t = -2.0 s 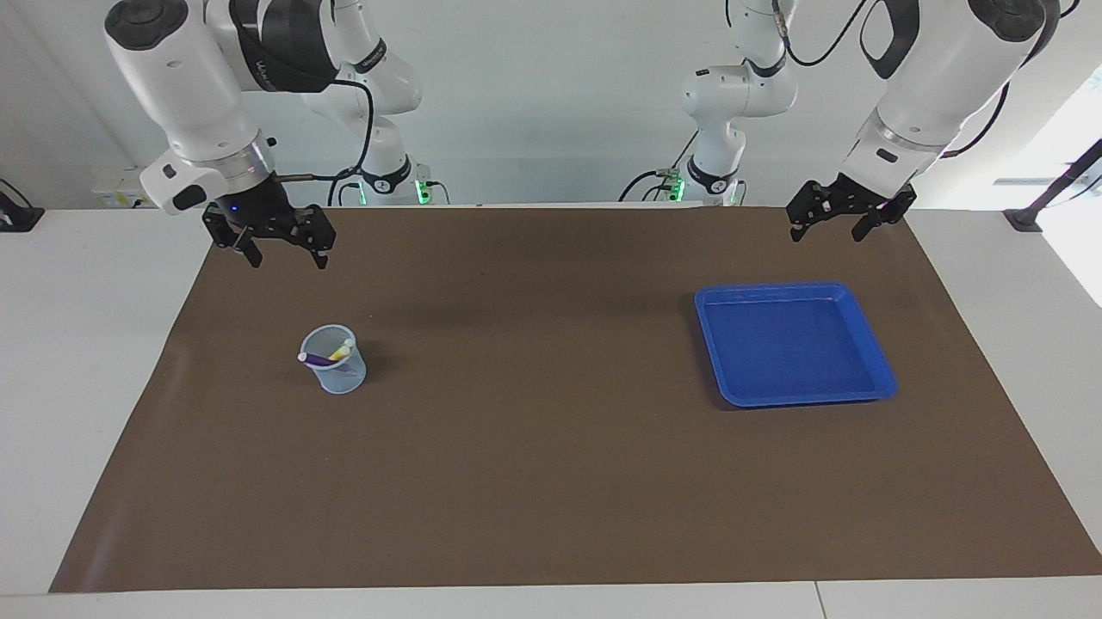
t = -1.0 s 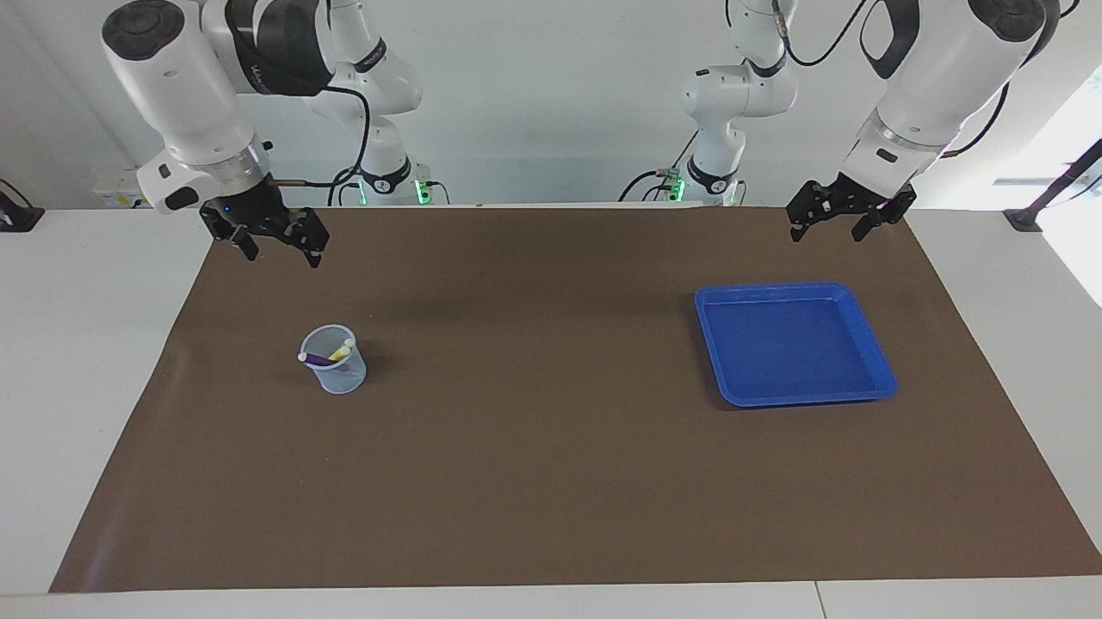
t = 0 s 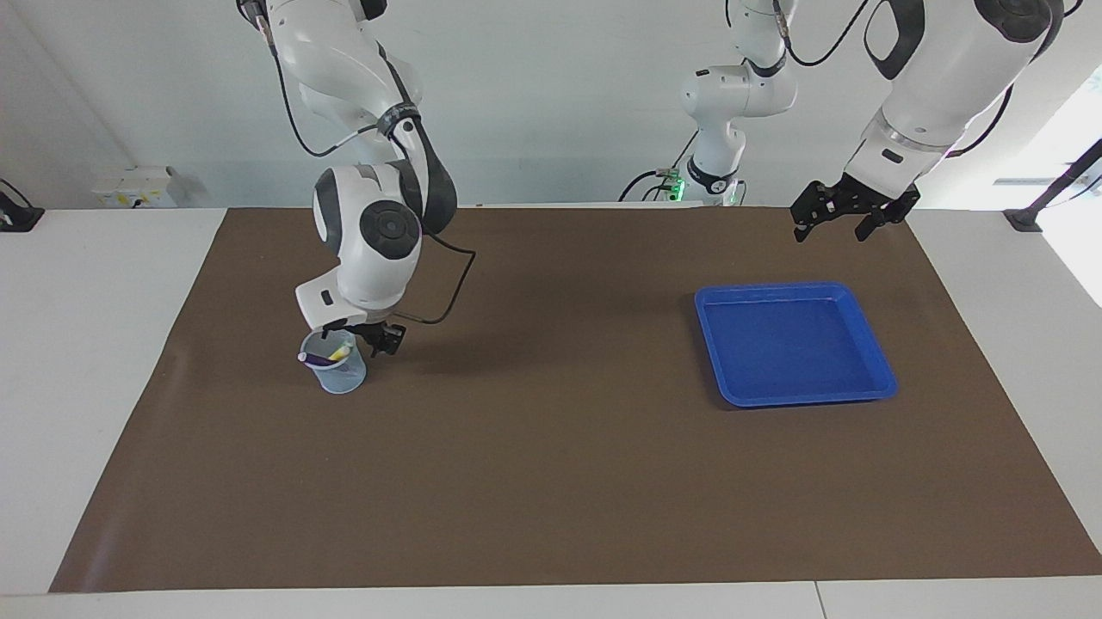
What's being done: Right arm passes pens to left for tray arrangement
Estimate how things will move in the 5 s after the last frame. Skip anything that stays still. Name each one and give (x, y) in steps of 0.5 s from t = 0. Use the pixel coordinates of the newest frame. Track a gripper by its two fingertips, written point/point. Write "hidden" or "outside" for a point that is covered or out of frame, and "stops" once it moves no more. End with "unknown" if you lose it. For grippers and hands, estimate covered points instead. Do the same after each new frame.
green pen: (339, 363) (339, 363) (339, 363) (339, 363) (339, 363) (339, 360) (345, 333) (394, 300) (492, 277) (589, 252) (644, 229)
robot's left gripper: (803, 236)/(859, 234) (776, 255)/(823, 250) (743, 270)/(759, 265) (748, 271)/(756, 268) (740, 271)/(773, 259) (748, 272)/(756, 269) (746, 274)/(761, 268) (729, 272)/(752, 256) (717, 258)/(717, 234) (706, 250)/(690, 210) (667, 246)/(655, 204)
robot's right gripper: (327, 335)/(373, 353) (343, 341)/(362, 349) (337, 340)/(357, 349) (336, 340)/(355, 348) (340, 339)/(353, 345) (340, 339)/(350, 343) (332, 314)/(342, 319) (372, 280)/(382, 283) (465, 253)/(474, 254) (569, 229)/(577, 228) (617, 208)/(626, 207)

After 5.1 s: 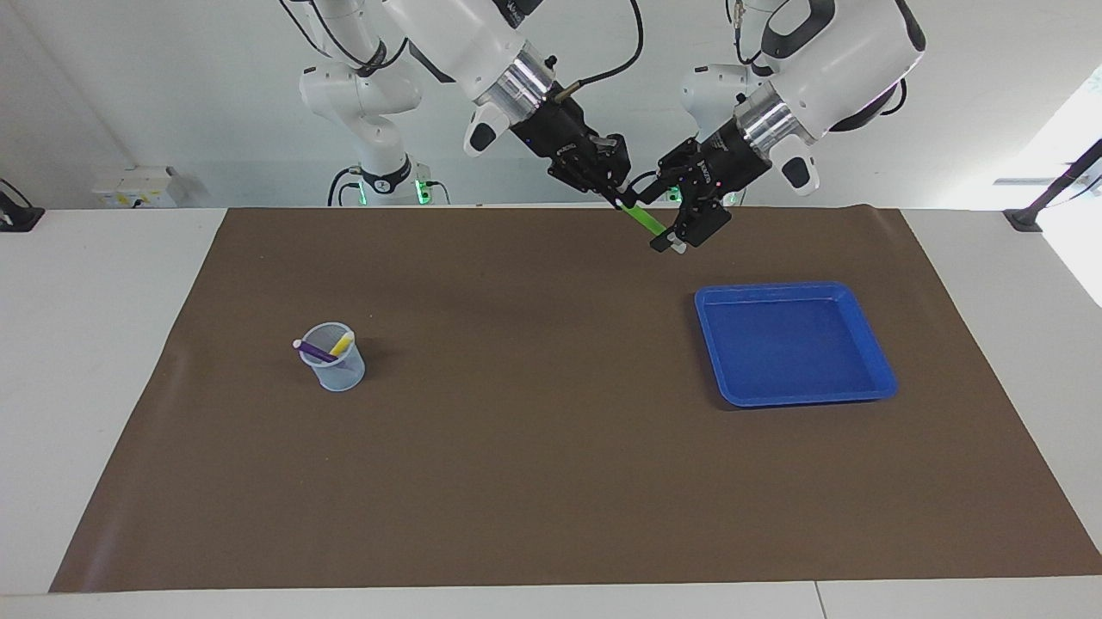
green pen: (653, 225) (658, 224) (659, 224) (659, 224) (659, 224) (659, 224) (658, 224) (663, 229) (685, 242) (754, 272) (781, 313)
robot's left gripper: (659, 246)/(646, 203) (656, 250)/(643, 210) (660, 250)/(648, 214) (665, 250)/(655, 220) (661, 246)/(655, 226) (661, 243)/(656, 228) (660, 238)/(658, 229) (667, 240)/(664, 232) (685, 256)/(683, 249) (750, 285)/(756, 281) (782, 323)/(791, 322)
robot's right gripper: (623, 205)/(632, 203) (631, 200)/(639, 198) (631, 201)/(639, 199) (631, 201)/(639, 199) (631, 201)/(639, 199) (630, 201)/(639, 200) (630, 204)/(638, 202) (619, 203)/(646, 199) (554, 228)/(605, 226) (466, 268)/(518, 268) (381, 278)/(436, 285)

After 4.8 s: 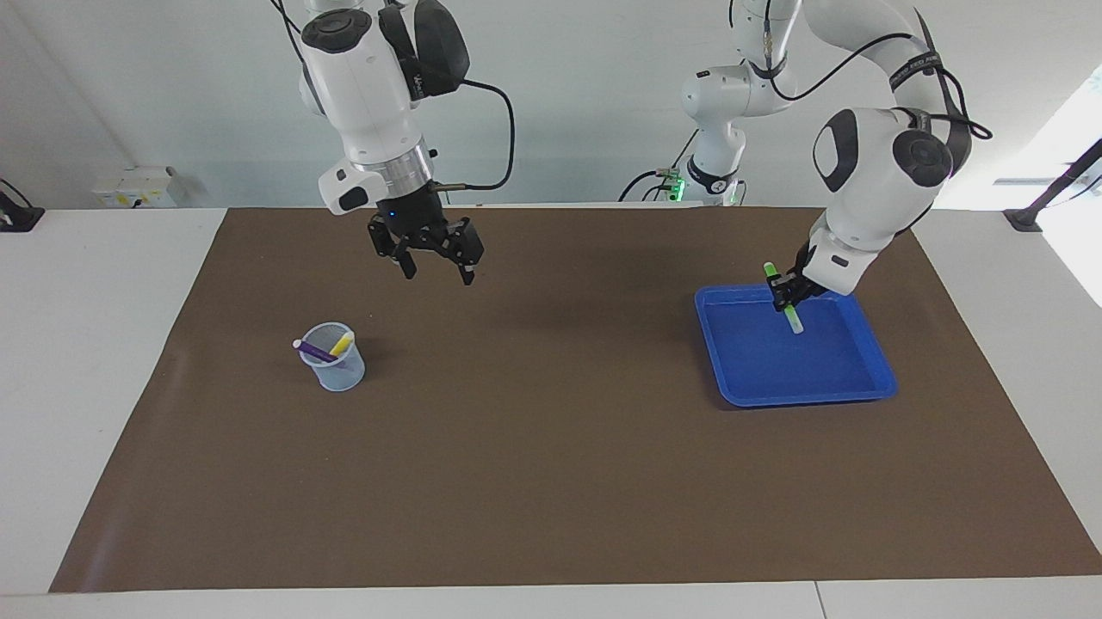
green pen: (783, 297) (773, 333) (761, 346) stops
yellow pen: (338, 354) (338, 354) (338, 354) (338, 354) (338, 354) (336, 354) (335, 347) (354, 321) (441, 282) (554, 244) (642, 223)
robot's left gripper: (781, 306)/(789, 304) (771, 345)/(780, 344) (758, 355)/(767, 355) (758, 355)/(766, 354) (745, 354)/(779, 352) (748, 351)/(794, 346) (741, 303)/(787, 296) (720, 260)/(751, 246) (706, 260)/(716, 234) (706, 267)/(691, 229) (699, 257)/(671, 219)
robot's right gripper: (417, 275)/(470, 280) (318, 282)/(377, 289) (306, 301)/(362, 309) (327, 327)/(368, 334) (337, 335)/(365, 340) (329, 336)/(354, 340) (335, 337)/(344, 338) (338, 299)/(348, 301) (424, 257)/(434, 257) (529, 221)/(537, 220) (614, 198)/(621, 196)

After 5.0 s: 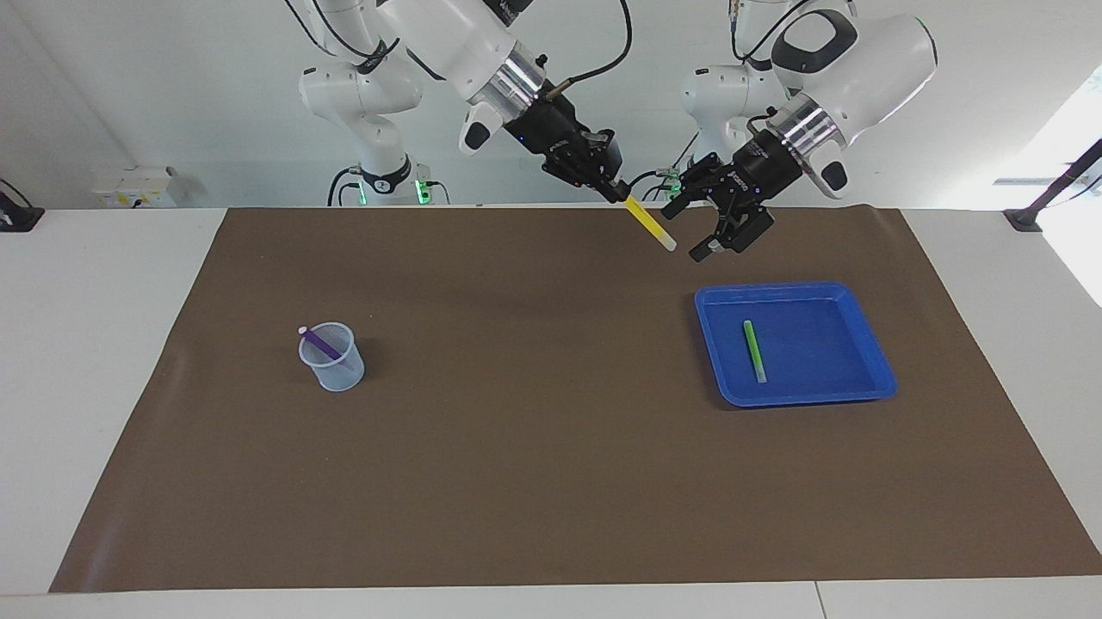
yellow pen: (647, 222) (665, 218) (665, 217) (665, 215) (663, 219) (665, 221) (698, 232) (779, 254) (811, 311) (797, 335) (792, 342)
robot's left gripper: (696, 256)/(669, 218) (677, 247)/(653, 210) (672, 241)/(651, 210) (667, 236)/(653, 216) (658, 229)/(654, 222) (660, 230)/(656, 223) (689, 243)/(686, 238) (773, 261)/(778, 257) (810, 315)/(819, 313) (792, 342)/(801, 341) (785, 343)/(811, 339)
robot's right gripper: (617, 198)/(624, 196) (632, 194)/(640, 192) (634, 193)/(641, 191) (634, 193)/(642, 191) (633, 196)/(641, 194) (624, 197)/(642, 194) (549, 223)/(597, 221) (438, 270)/(487, 272) (322, 295)/(371, 292) (282, 315)/(327, 312) (284, 329)/(325, 325)

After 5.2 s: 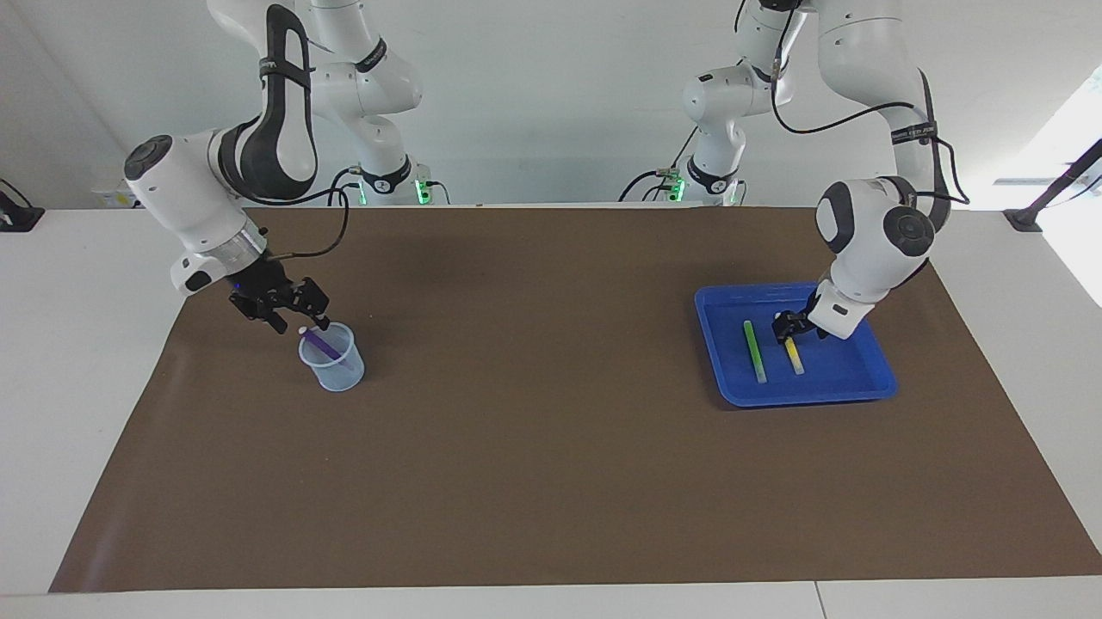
robot's left gripper: (786, 340)/(824, 335) (801, 297)/(840, 284) (769, 248)/(781, 226) (724, 254)/(721, 225) (724, 257)/(713, 225) (732, 282)/(712, 252) (757, 303)/(728, 273) (753, 305)/(725, 274) (750, 305)/(723, 273) (749, 305)/(722, 273) (732, 296)/(710, 262)
robot's right gripper: (286, 331)/(325, 327) (301, 333)/(326, 332) (314, 334)/(315, 334) (303, 335)/(323, 333) (298, 331)/(333, 327) (304, 330)/(334, 326) (312, 329)/(332, 326) (322, 328)/(322, 328) (309, 329)/(332, 329) (313, 318)/(354, 327) (312, 317)/(349, 327)

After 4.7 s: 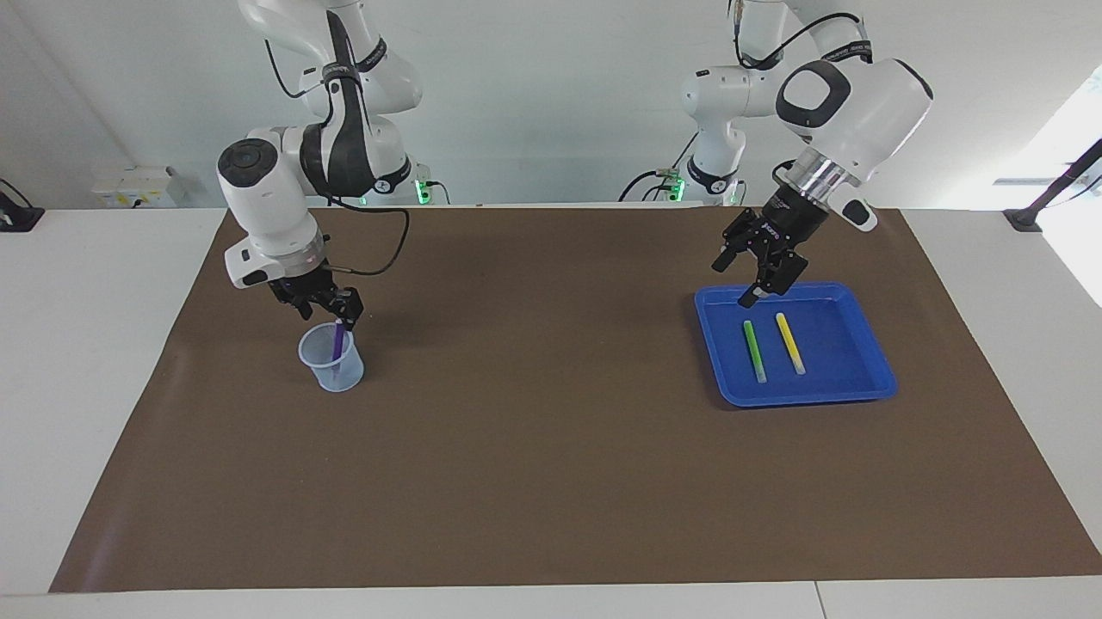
purple pen: (338, 351) (338, 351) (336, 351) (338, 351) (341, 326) (398, 286) (510, 263) (581, 241) (613, 230) (635, 223) (647, 220)
robot's left gripper: (746, 304)/(720, 272) (727, 292)/(708, 259) (726, 291)/(707, 258) (726, 291)/(707, 258) (746, 283)/(722, 252) (752, 274)/(724, 244) (738, 258)/(716, 225) (689, 279)/(679, 241) (660, 250)/(664, 217) (639, 240)/(645, 202) (648, 242)/(653, 205)
robot's right gripper: (309, 317)/(350, 327) (314, 318)/(349, 327) (328, 322)/(344, 326) (338, 324)/(346, 326) (328, 303)/(337, 305) (388, 247)/(398, 247) (496, 231)/(505, 227) (546, 212)/(554, 205) (596, 208)/(601, 201) (610, 198)/(615, 190) (612, 196)/(617, 189)

